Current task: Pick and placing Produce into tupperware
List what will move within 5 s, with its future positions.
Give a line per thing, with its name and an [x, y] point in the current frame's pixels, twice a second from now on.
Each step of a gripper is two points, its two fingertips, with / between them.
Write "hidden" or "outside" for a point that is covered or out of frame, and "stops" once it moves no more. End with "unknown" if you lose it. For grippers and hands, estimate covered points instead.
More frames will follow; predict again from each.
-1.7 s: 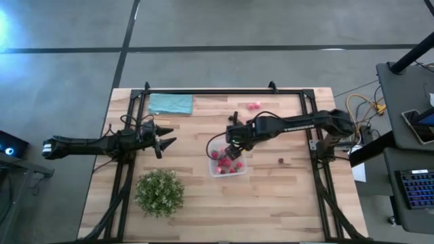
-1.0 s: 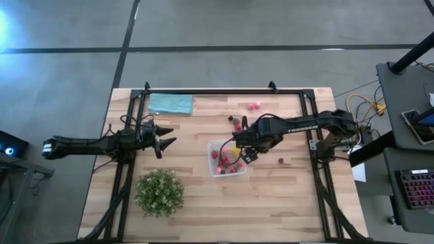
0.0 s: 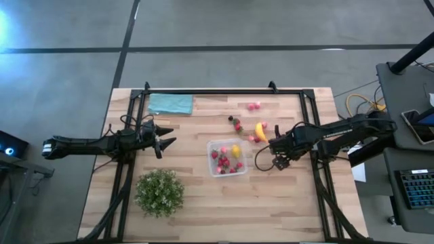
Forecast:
robot's right gripper: [284, 164]/[294, 157] [277, 161]/[286, 156] [278, 160]/[286, 155] [277, 161]/[285, 156] [279, 162]/[284, 159] [279, 161]/[283, 160] [257, 161]/[259, 160] [231, 157]/[234, 154] [242, 143]/[250, 138] [257, 143]/[266, 142] [255, 139]/[264, 141]

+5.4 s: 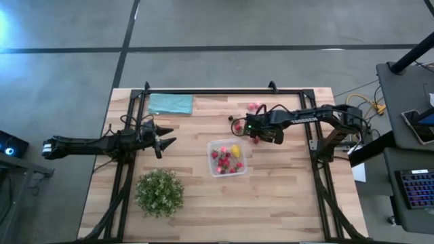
red berry: [256, 140] [256, 140] hidden hidden hidden hidden hidden [233, 160] stops
robot's right gripper: [255, 137]/[262, 139] [253, 139]/[260, 141] [255, 142]/[261, 142] [255, 139]/[260, 139] [254, 136]/[258, 136] [235, 139]/[238, 137] [231, 157]/[237, 154] [257, 130]/[267, 126] stops

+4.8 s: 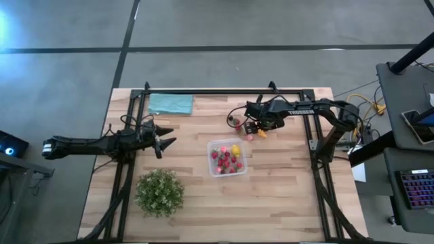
yellow toy banana: [260, 129] [259, 129] [258, 129] [258, 129] [259, 129] [258, 129] [259, 128] [257, 128] [254, 127] [247, 130] [231, 150]
robot's right gripper: [255, 131]/[265, 129] [251, 126]/[260, 124] [249, 125]/[261, 123] [251, 128]/[262, 125] [253, 128]/[262, 125] [252, 129]/[260, 127] [254, 129]/[262, 126] [255, 129]/[262, 127] [253, 129]/[259, 127] [243, 128]/[248, 126] [225, 153]/[230, 150]

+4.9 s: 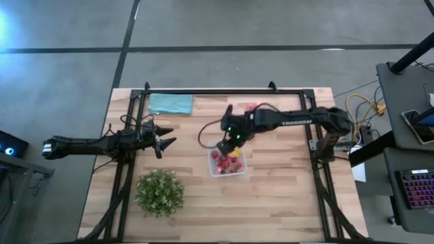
yellow toy banana: [232, 148] [229, 160] stops
robot's right gripper: [224, 148]/[229, 146] [223, 151]/[231, 146] [250, 133]/[258, 126] [254, 141]/[256, 132] [251, 140]/[251, 131] [250, 142]/[251, 133] [249, 140]/[250, 135] [249, 139]/[250, 136] [253, 137]/[254, 135] [237, 151]/[239, 148] [230, 151]/[234, 144]

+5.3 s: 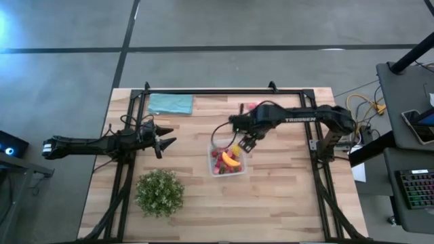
robot's right gripper: [250, 141]/[258, 133] [269, 136]/[277, 131] [265, 130]/[273, 126] [263, 124]/[272, 121] [263, 123]/[271, 122] stops

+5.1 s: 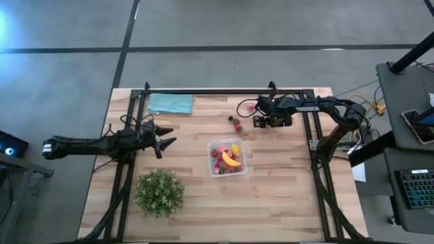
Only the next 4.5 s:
small pink fruit: [267, 125] hidden hidden hidden hidden [235, 169] stops
robot's right gripper: [264, 125]/[272, 125] [265, 126]/[271, 126] [261, 128]/[264, 128] [245, 136]/[248, 134] [234, 158]/[236, 154] [242, 129]/[251, 124] [236, 134]/[245, 128] [234, 131]/[243, 125] stops

